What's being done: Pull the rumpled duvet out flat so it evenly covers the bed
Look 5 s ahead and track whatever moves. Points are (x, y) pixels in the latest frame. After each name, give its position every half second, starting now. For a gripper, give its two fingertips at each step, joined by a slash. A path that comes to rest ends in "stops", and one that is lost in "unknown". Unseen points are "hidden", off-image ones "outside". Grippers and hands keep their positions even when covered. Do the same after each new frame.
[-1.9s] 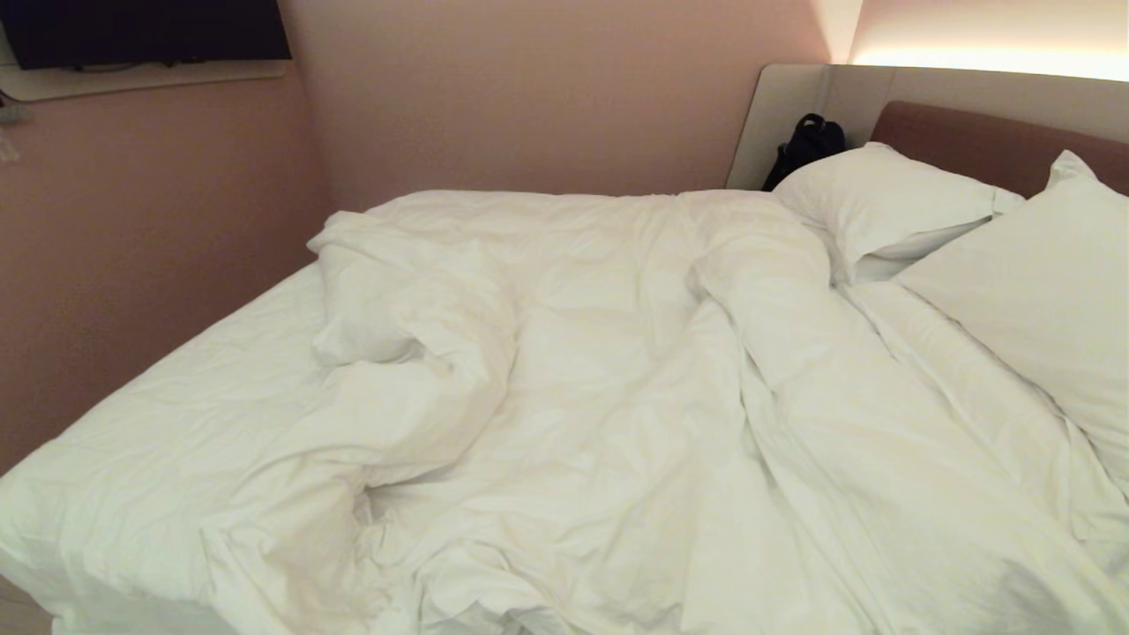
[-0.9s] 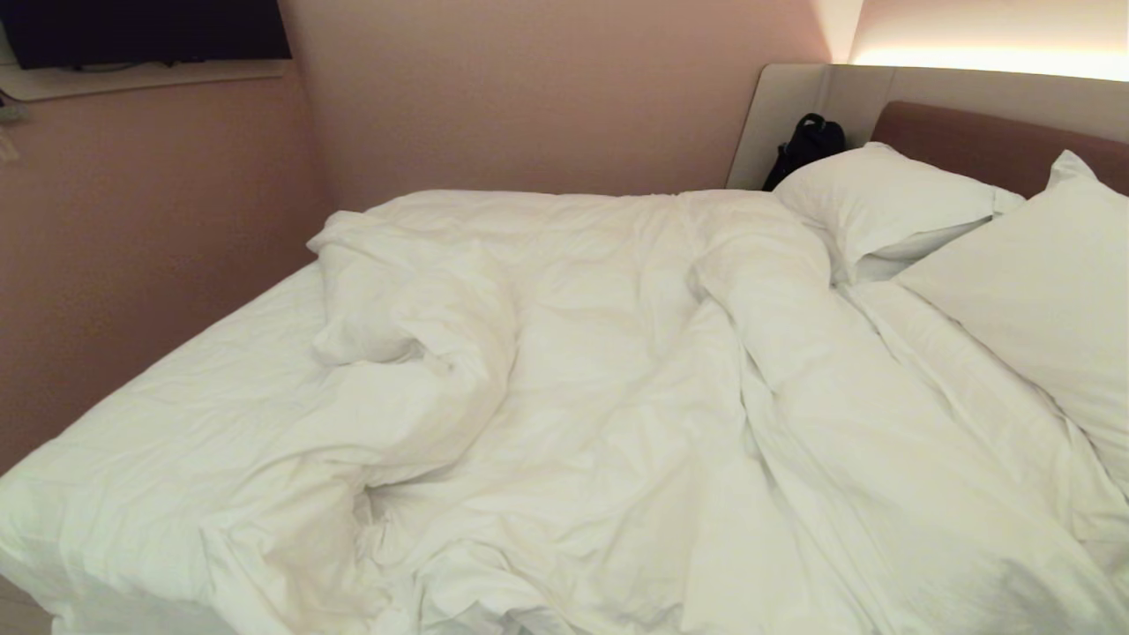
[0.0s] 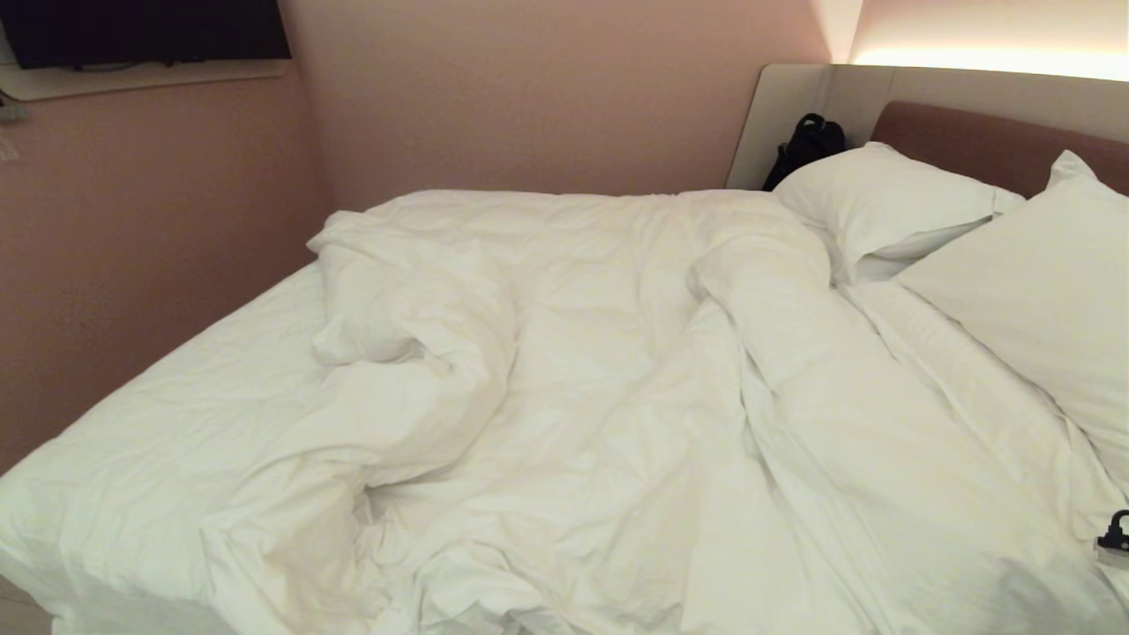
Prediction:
white duvet: (639, 434) (639, 434) (639, 434) (642, 435) (648, 436) (653, 436) (659, 435) stops

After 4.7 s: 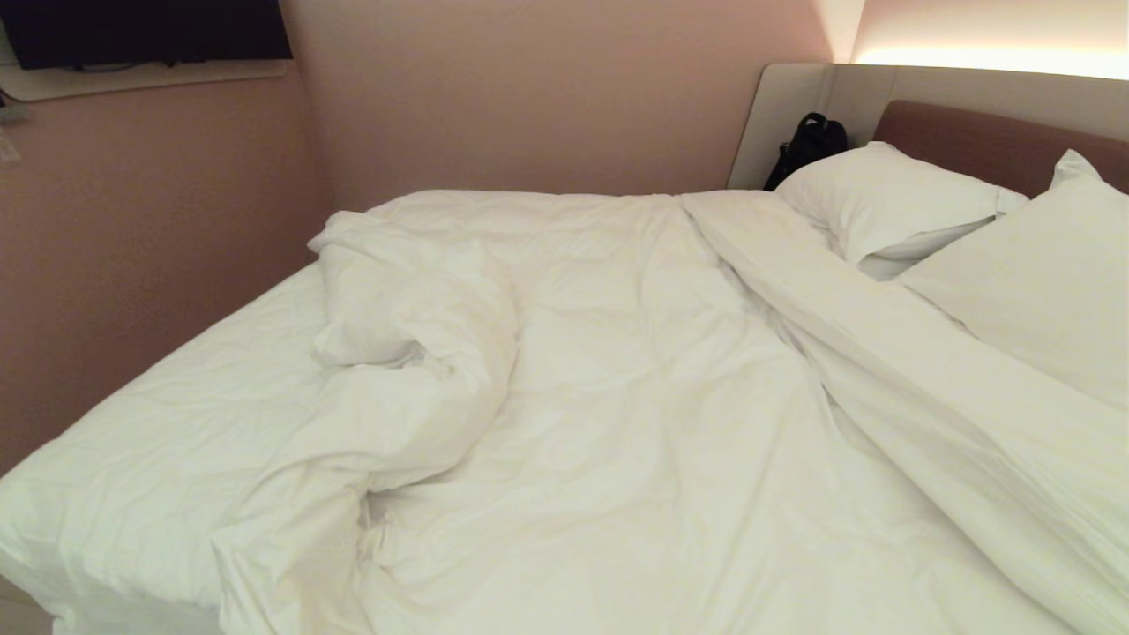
robot's right gripper: outside outside outside outside outside outside outside (983, 521)/(984, 521) (964, 564)/(965, 564) (943, 527)/(944, 527) (923, 526)/(923, 526)

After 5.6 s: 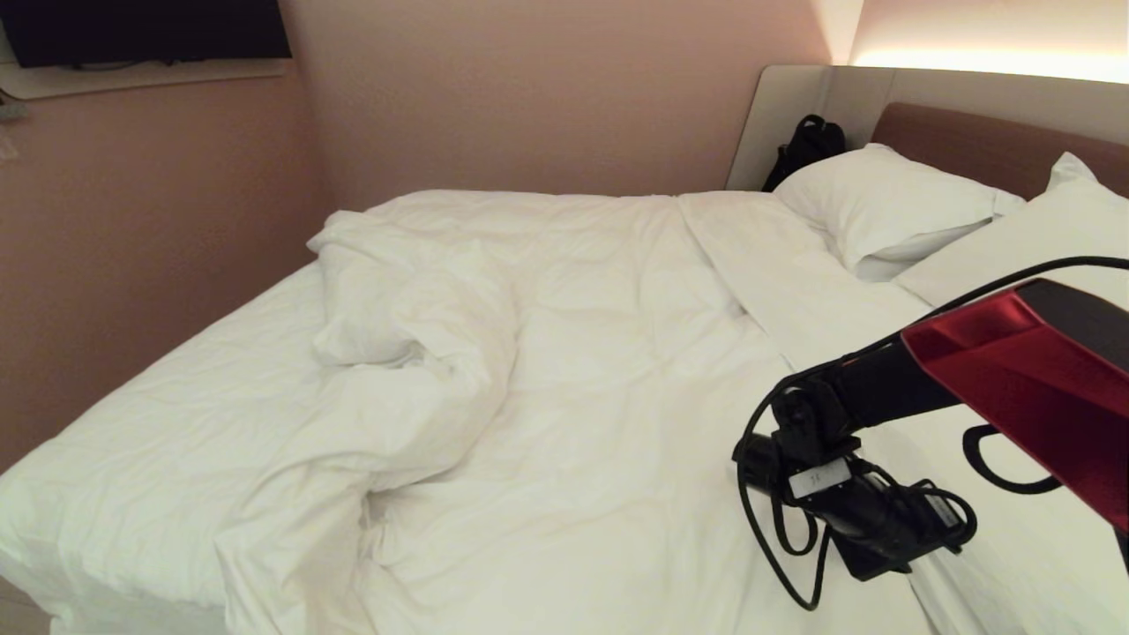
robot's right gripper: (900, 558)/(938, 540) (902, 609)/(970, 571) (873, 592)/(948, 553) (894, 582)/(971, 541) (922, 579)/(999, 534) (942, 580)/(1015, 531) (953, 577)/(1011, 537) (981, 558)/(982, 557) (980, 558)/(981, 557) (978, 556)/(979, 556) (965, 554)/(967, 553)

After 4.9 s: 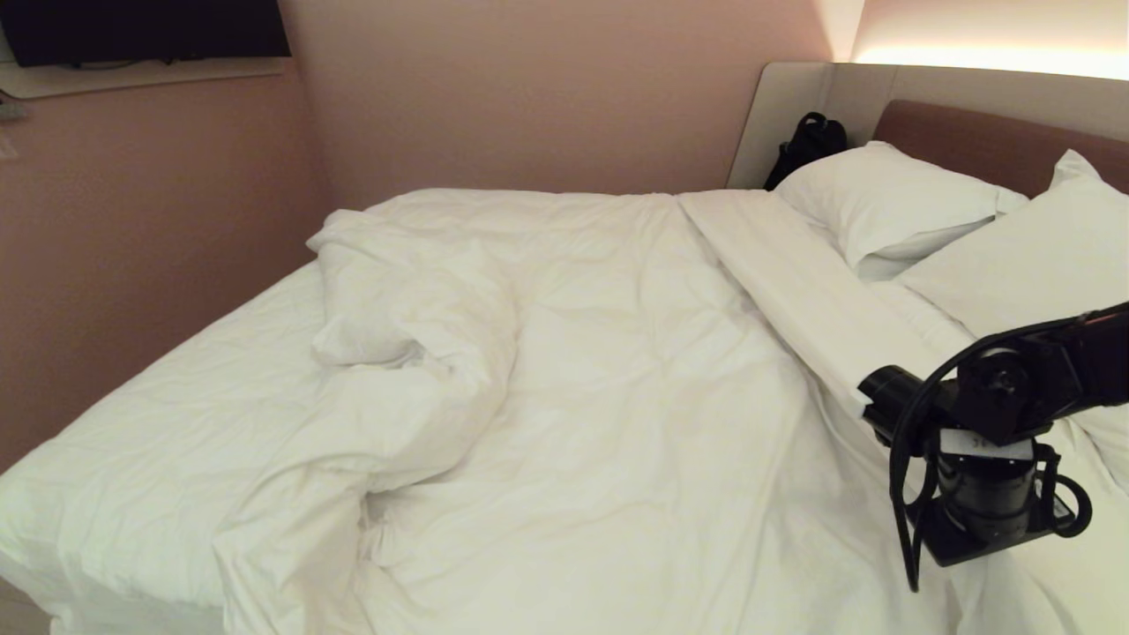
robot's right gripper: (971, 554)/(972, 554) (909, 546)/(911, 546) (891, 560)/(892, 560) (870, 577)/(904, 568) (827, 552)/(896, 533) (815, 510)/(894, 499) (867, 505)/(910, 504) (985, 546)/(985, 546) outside outside outside

